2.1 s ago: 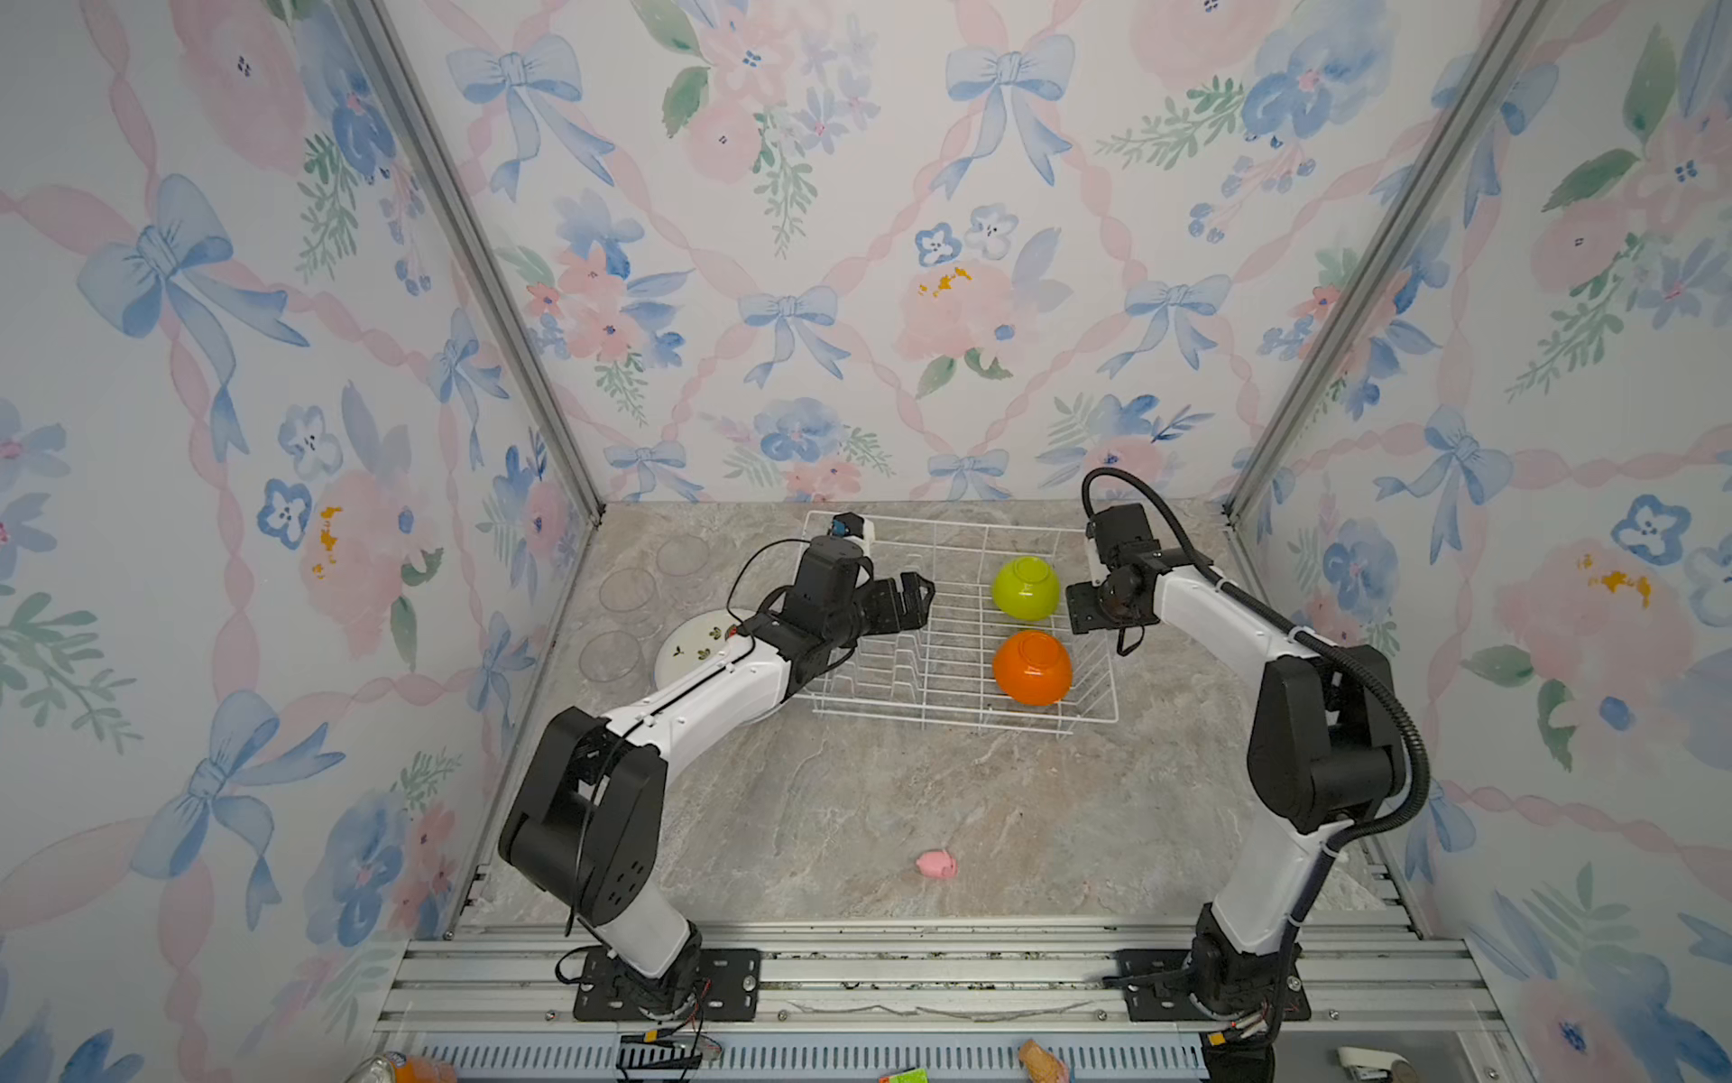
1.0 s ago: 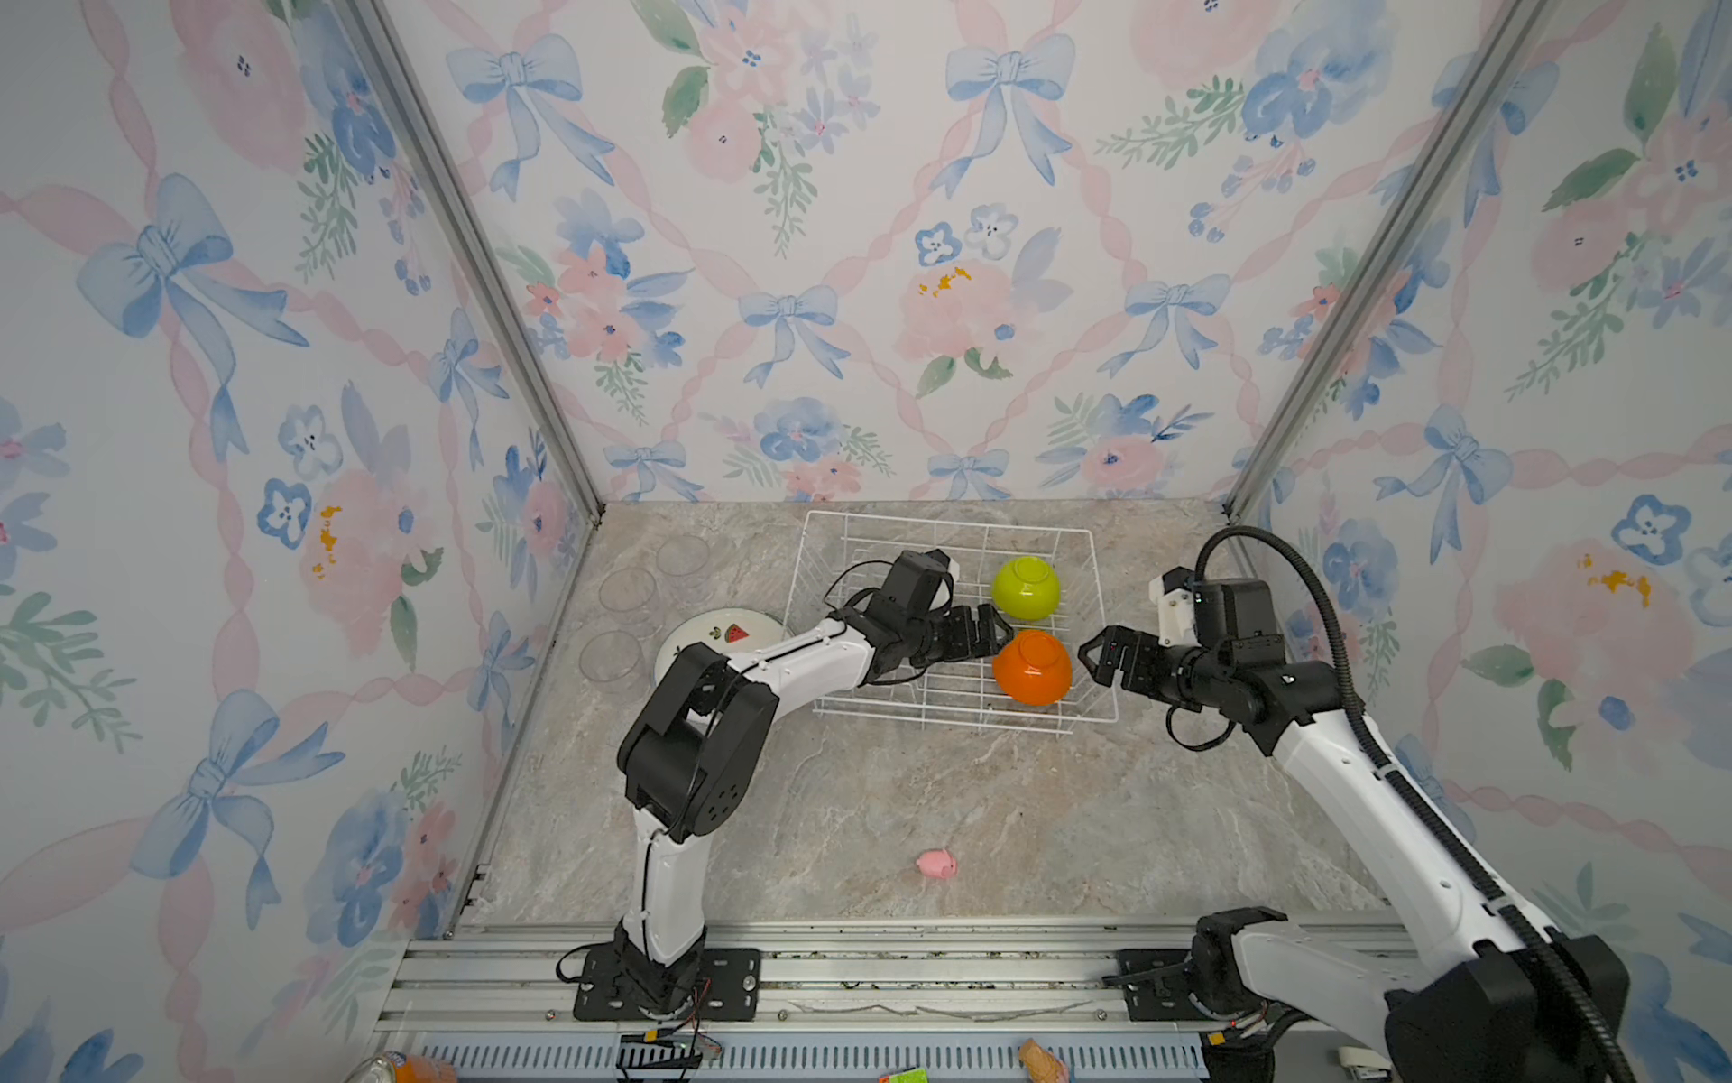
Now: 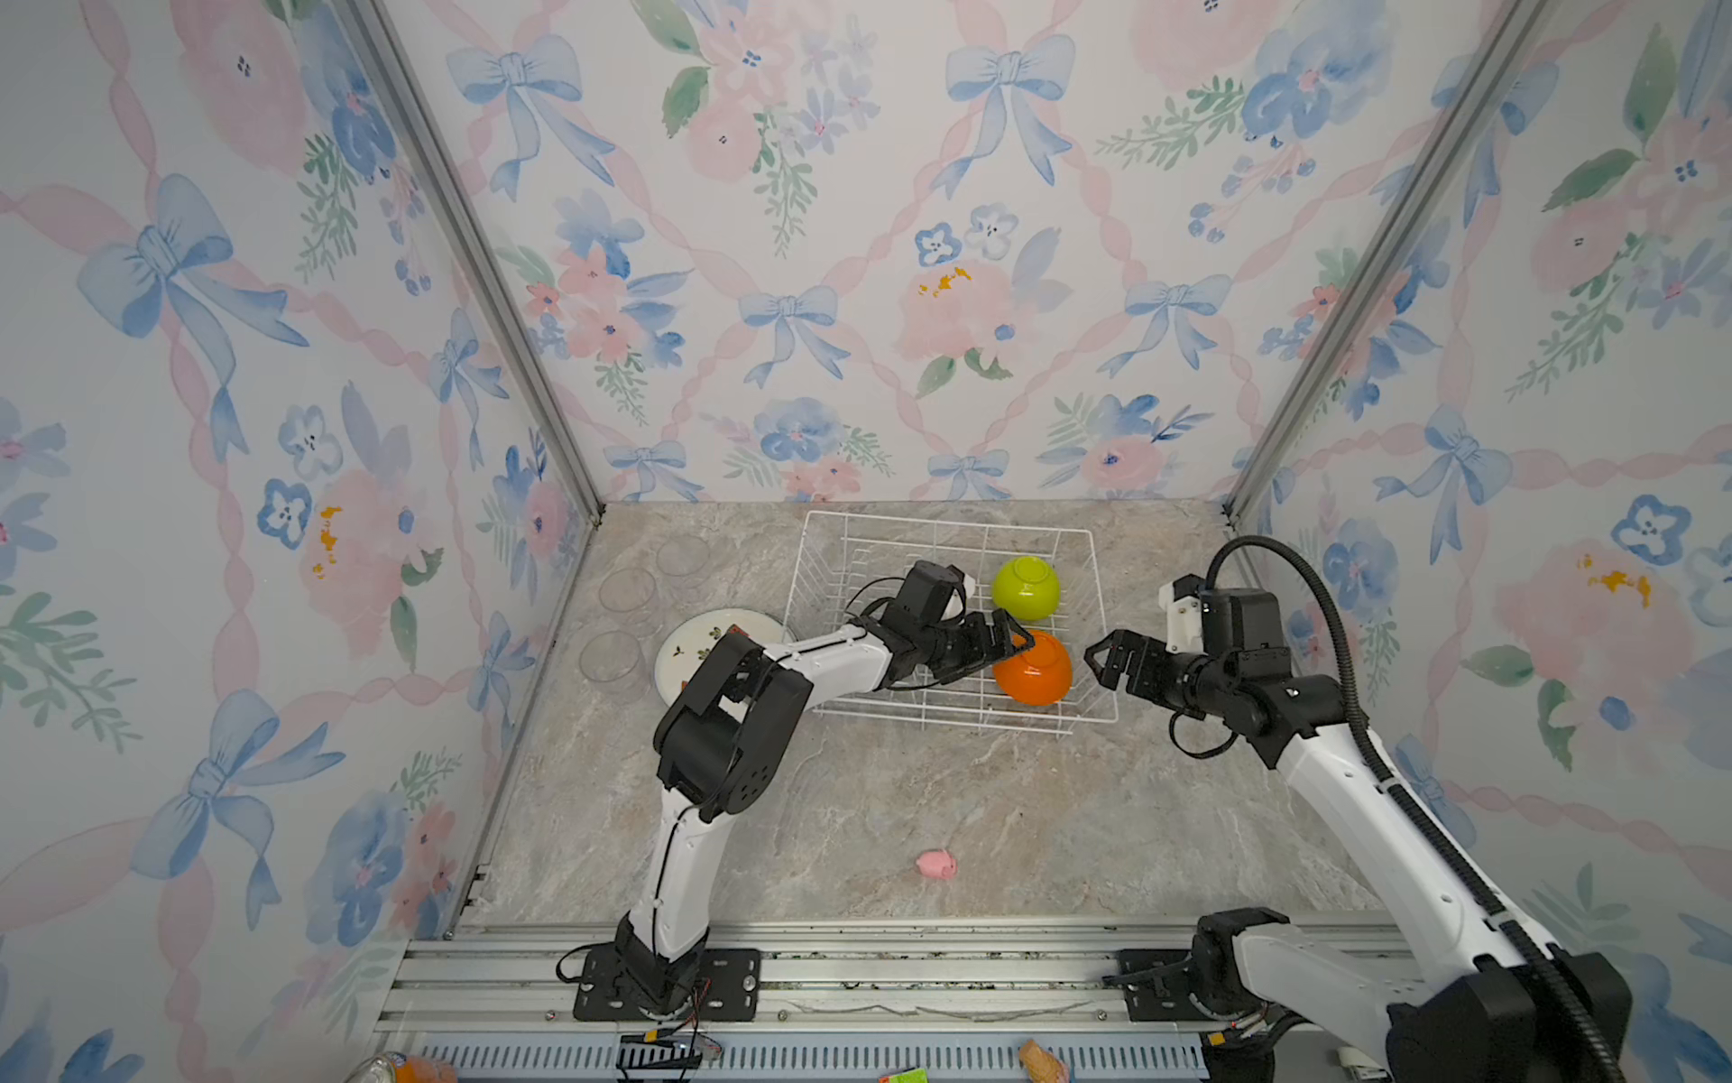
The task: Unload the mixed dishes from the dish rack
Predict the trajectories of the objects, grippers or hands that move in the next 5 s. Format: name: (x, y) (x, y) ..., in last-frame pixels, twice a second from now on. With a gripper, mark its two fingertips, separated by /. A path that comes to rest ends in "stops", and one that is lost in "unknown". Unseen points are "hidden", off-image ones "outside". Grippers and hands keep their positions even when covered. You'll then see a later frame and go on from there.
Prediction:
orange bowl with white inside: (1031, 666) (1033, 666) (1036, 664) (1045, 654) (1045, 648) (1042, 644) (1036, 642) (1020, 634) (1009, 625) (997, 615) (973, 590)
robot's left gripper: (986, 663)/(1032, 642) (990, 670)/(1036, 648) (1004, 670)/(1047, 646) (1030, 644)/(1062, 623) (1052, 643)/(1066, 632) (1053, 641)/(1066, 632) (1046, 633)/(1062, 625) (1043, 628)/(1051, 625) (1034, 628)/(1042, 625) (1018, 628)/(1027, 626) (1004, 611)/(1013, 610)

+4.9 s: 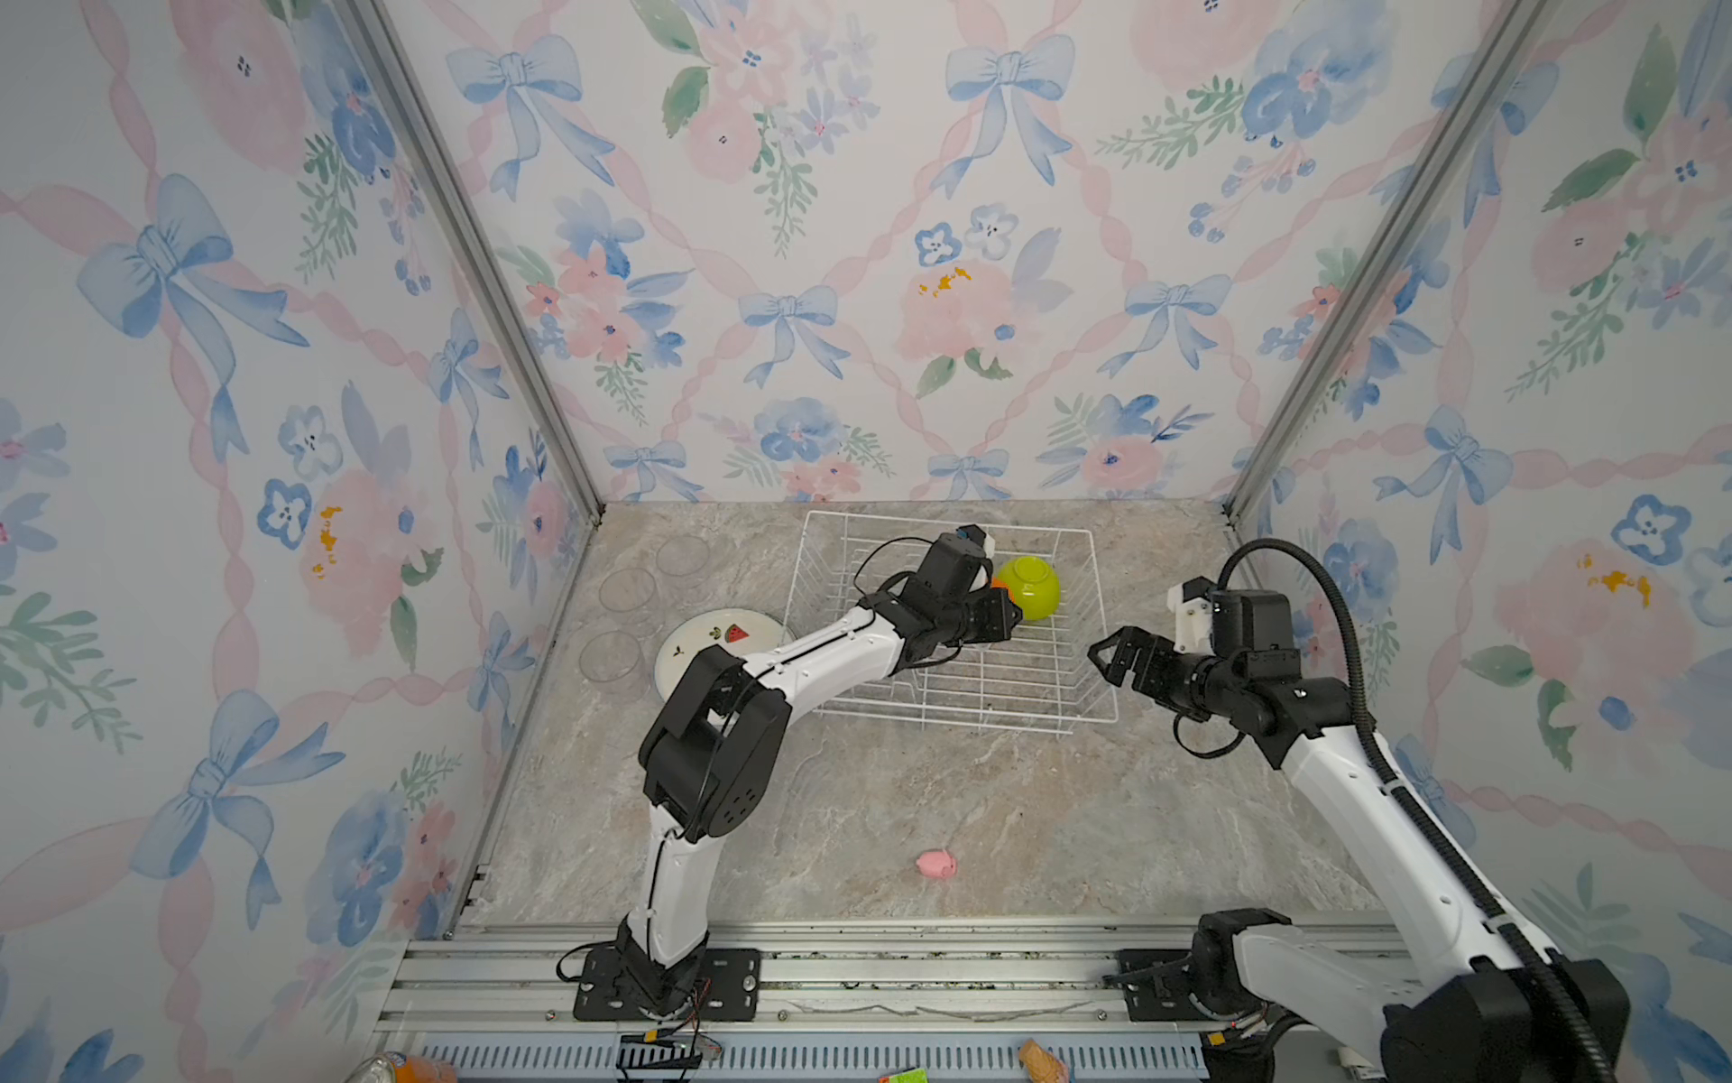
orange bowl with white inside: (985, 601) (942, 560) (800, 567) (714, 571) hidden hidden (766, 560) stops
robot's left gripper: (1010, 615)/(1019, 614) (966, 570)/(975, 569) (824, 573)/(833, 570) (744, 588)/(752, 584) (767, 560)/(775, 558) (774, 561)/(780, 559) (781, 561)/(788, 559) (776, 567)/(793, 562) (765, 566)/(800, 557) (766, 557)/(812, 544) (753, 573)/(813, 558)

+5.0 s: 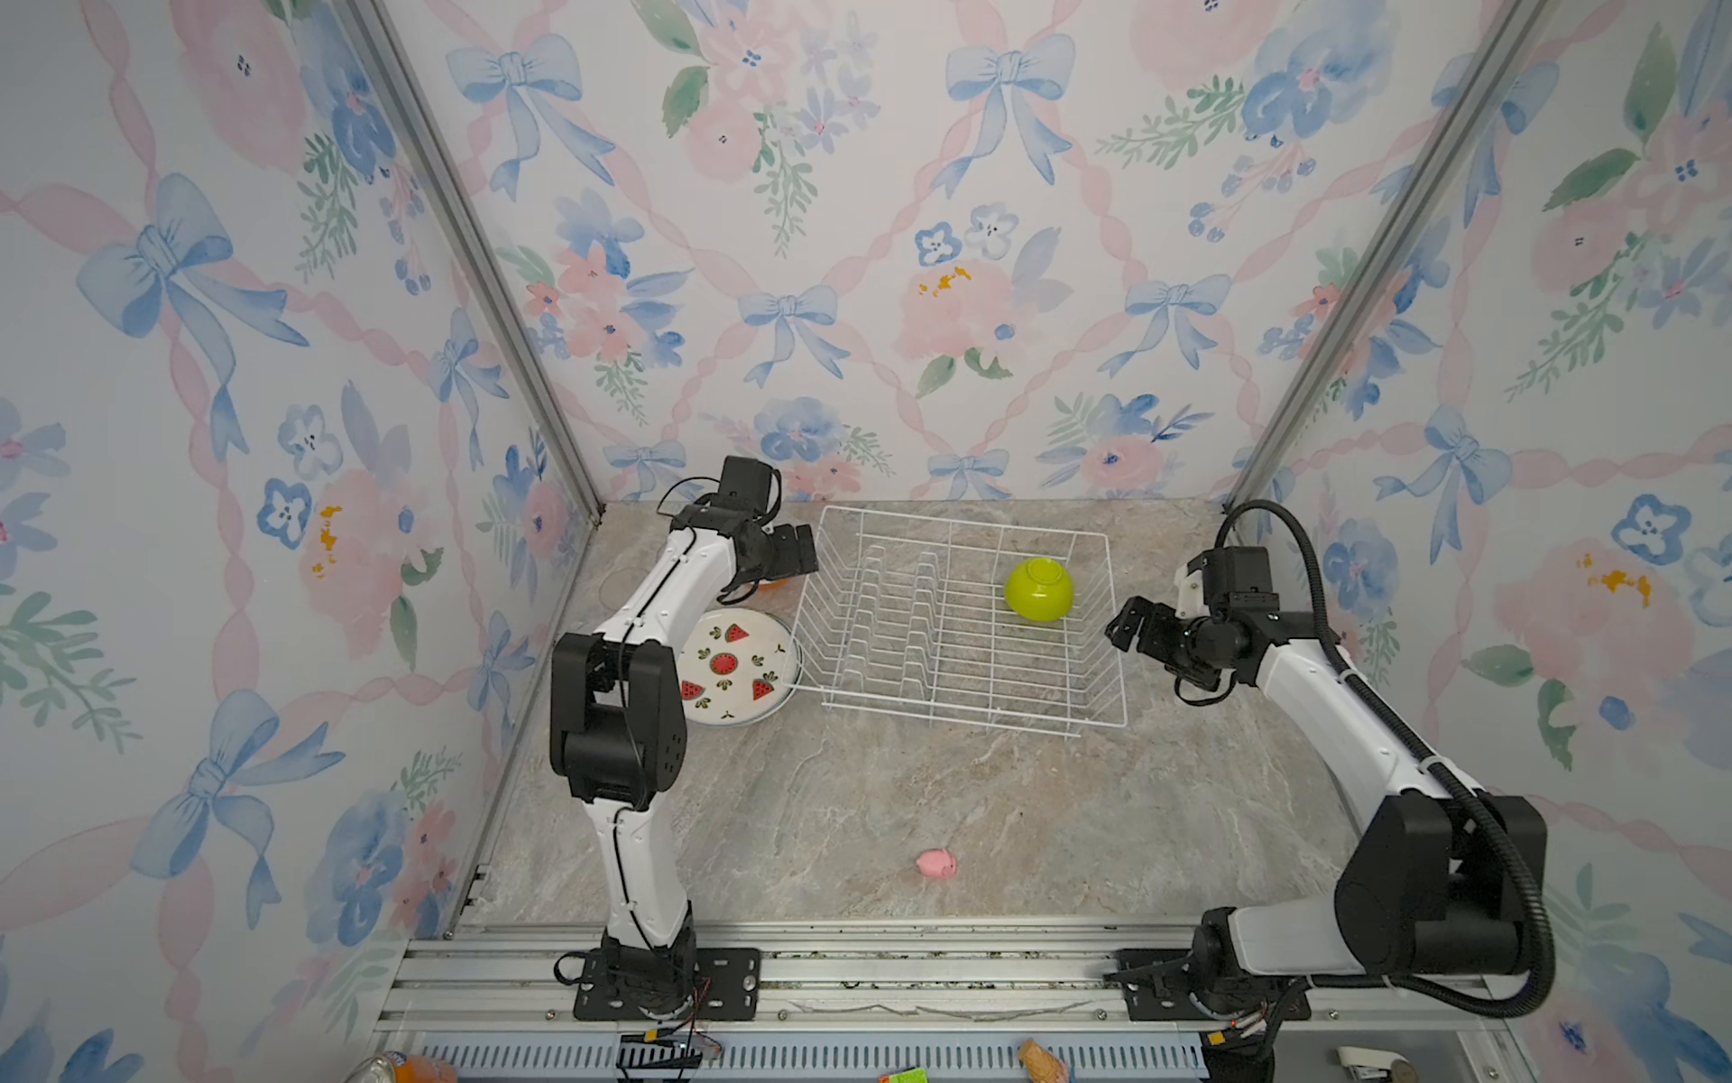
lime green bowl: (1039, 590) (1039, 590) (1039, 590) (1032, 593) (1018, 603) (1015, 611) (1023, 620) stops
white wire dish rack: (964, 620) (964, 620) (964, 620) (956, 625) (943, 641) (939, 649) stops
robot's left gripper: (753, 574)/(813, 559) (801, 562)/(866, 553) (849, 581)/(913, 576) (846, 583)/(911, 578) (851, 586)/(914, 581) (855, 583)/(918, 579) (867, 591)/(929, 586) (913, 601)/(970, 591) (968, 619)/(1019, 602) (979, 630)/(1025, 607) (993, 630)/(1035, 605)
robot's right gripper: (1107, 631)/(1166, 660) (1084, 602)/(1129, 621) (1083, 612)/(1106, 616) (1091, 622)/(1100, 622) (1086, 633)/(1094, 632) (1084, 639)/(1093, 637) (1092, 640)/(1142, 634) (1103, 615)/(1179, 620) (1088, 650)/(1155, 662) (1098, 656)/(1163, 670) (1112, 664)/(1176, 682)

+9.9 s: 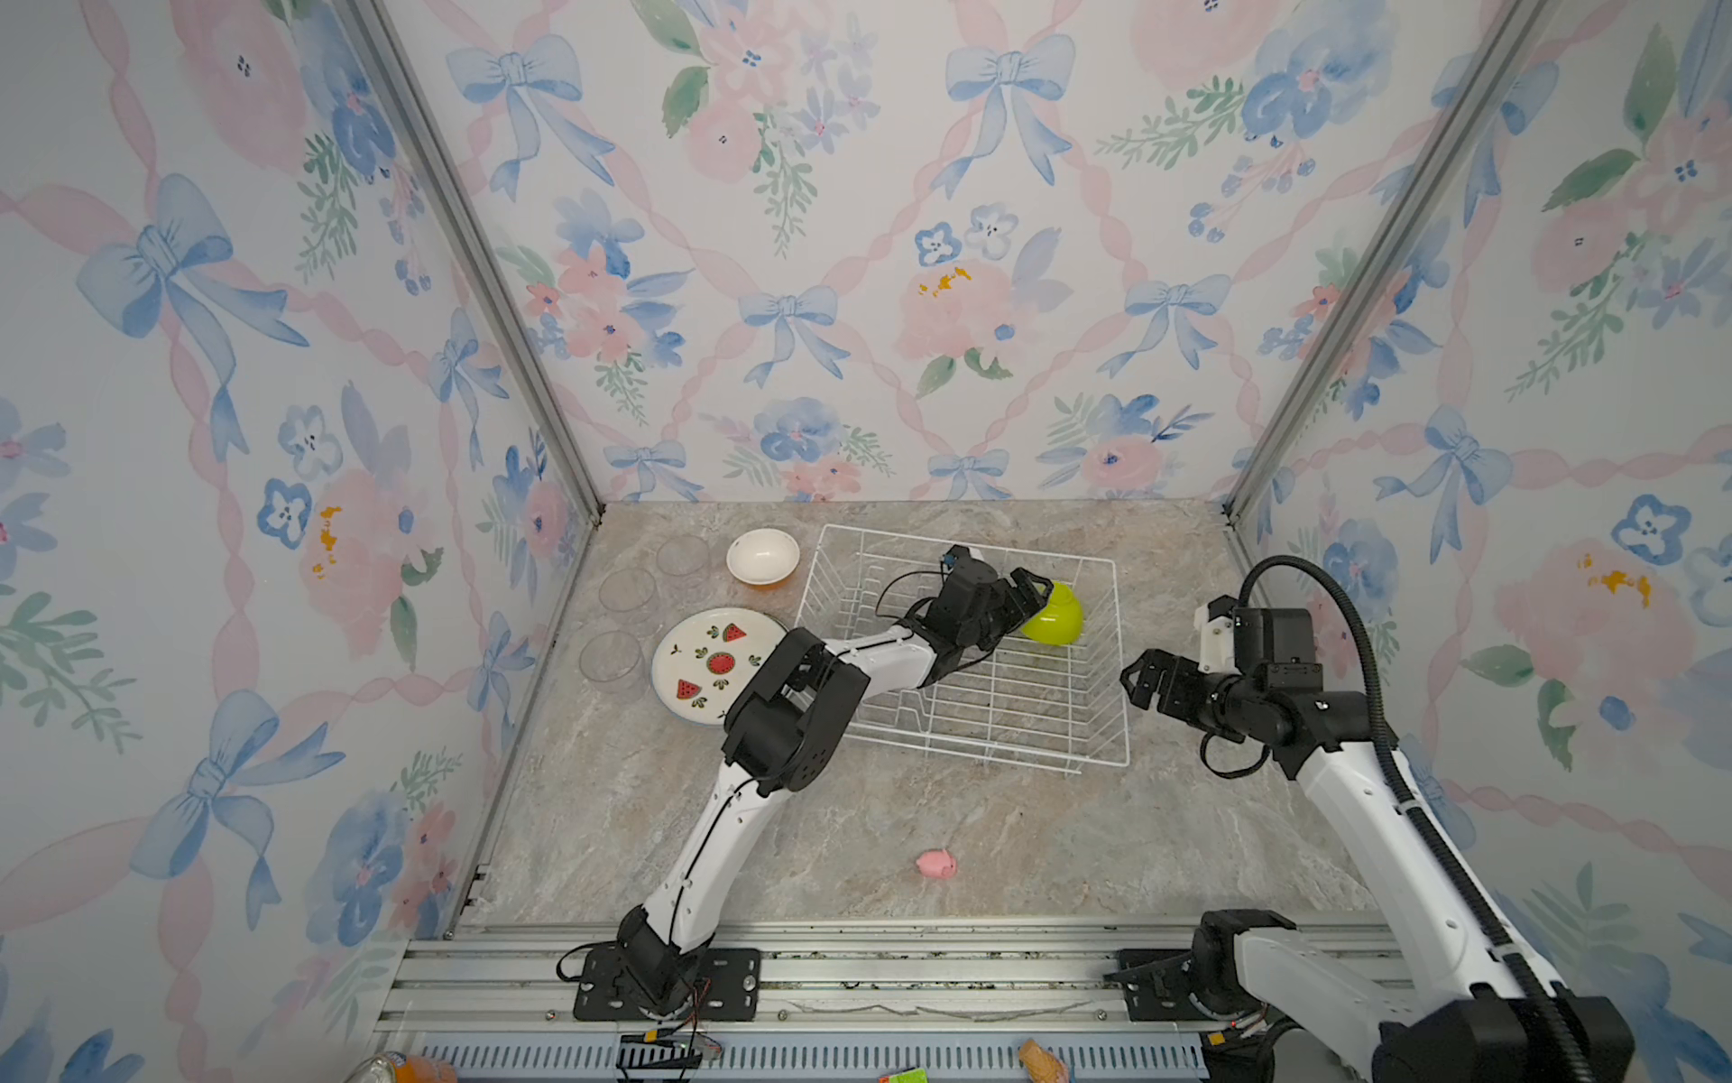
lime green bowl: (1047, 612) (1050, 617) (1055, 618) (1064, 610) (1056, 601) (1040, 605) (1018, 599) (945, 568) hidden hidden hidden
robot's left gripper: (1015, 616)/(1052, 585) (1029, 611)/(1056, 584) (1038, 622)/(1059, 601) (1052, 606)/(1063, 594) (1067, 585)/(1068, 583) (1061, 592)/(1063, 590) (1045, 586)/(1047, 585) (984, 562)/(986, 561) (867, 530)/(871, 529) (800, 513)/(804, 511) (779, 535)/(782, 533)

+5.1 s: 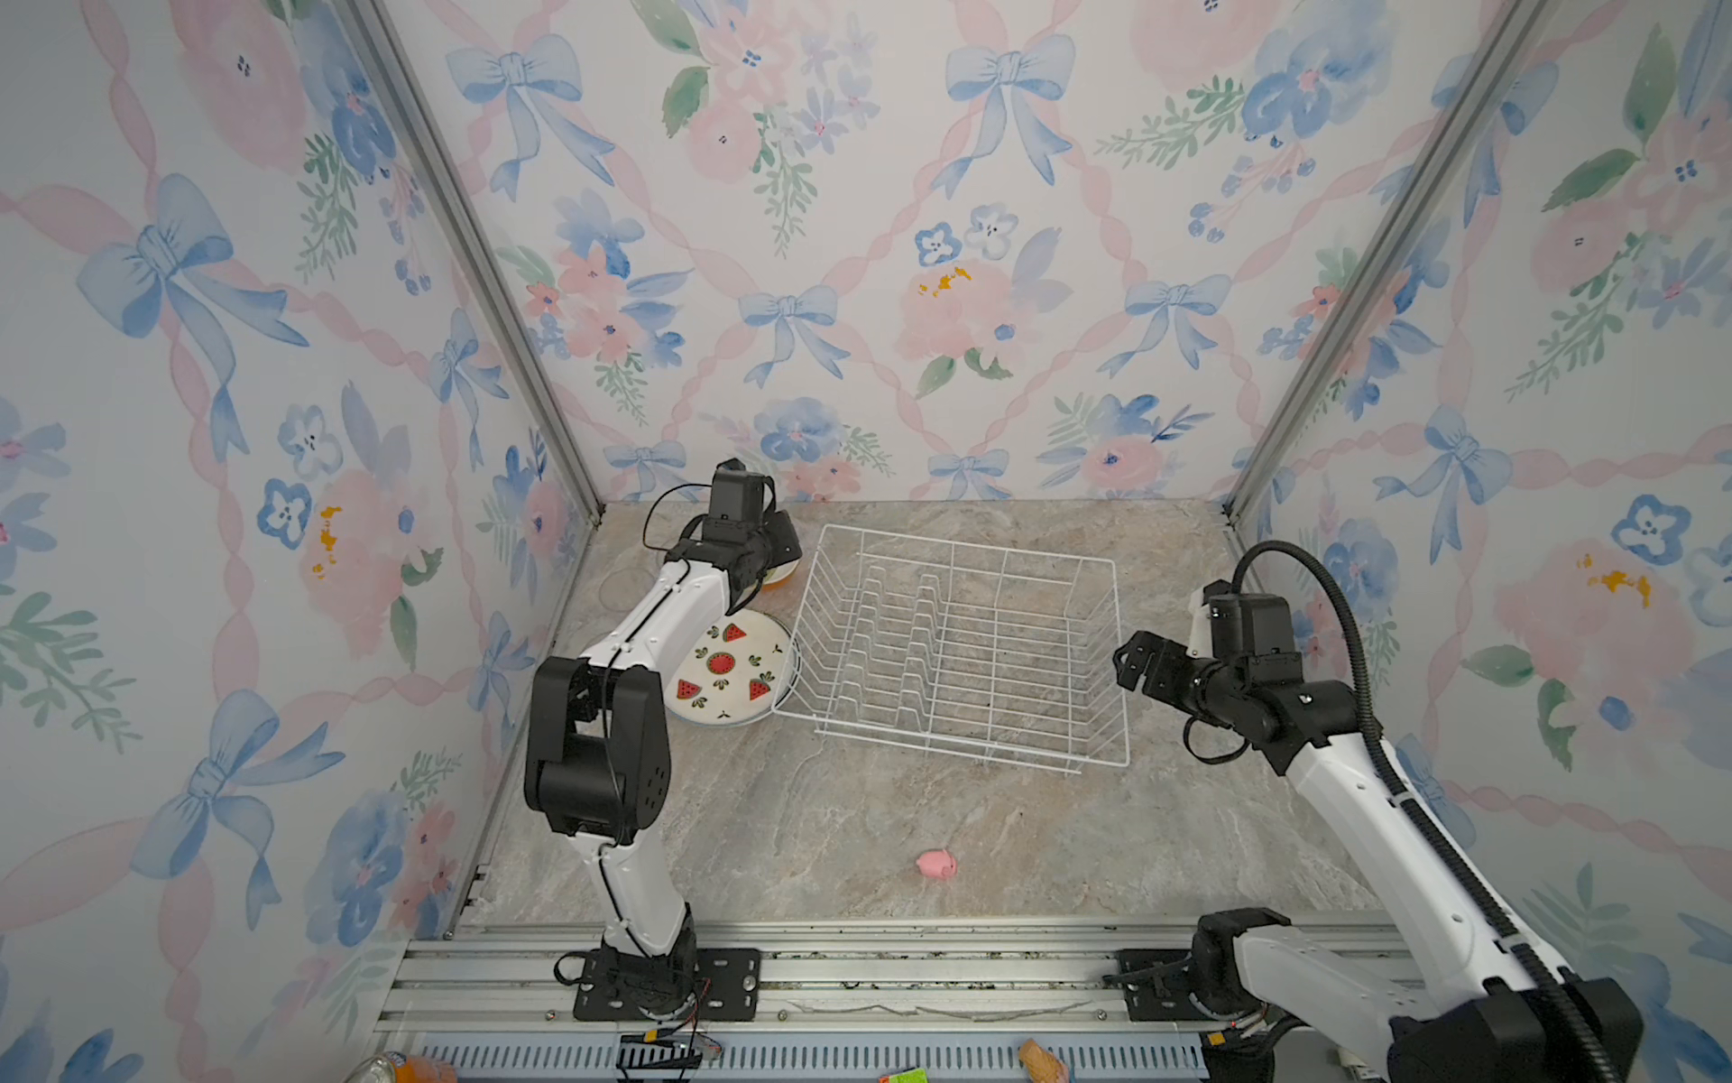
robot's left gripper: (777, 538)/(781, 536) (775, 527)/(779, 526) (784, 534)/(787, 533) (785, 536)/(788, 535) (780, 531)/(798, 526) (751, 530)/(804, 516) (693, 569)/(758, 549) (651, 642)/(719, 621) (629, 641)/(697, 619) (637, 655)/(705, 638) (638, 657)/(706, 640)
robot's right gripper: (1115, 656)/(1179, 682) (1126, 662)/(1191, 689) (1138, 679)/(1206, 708) (1141, 680)/(1210, 709) (1142, 683)/(1212, 712) (1145, 668)/(1215, 696) (1184, 649)/(1258, 680) (1214, 663)/(1287, 701) (1201, 674)/(1268, 710) (1192, 650)/(1258, 683) (1138, 639)/(1208, 652)

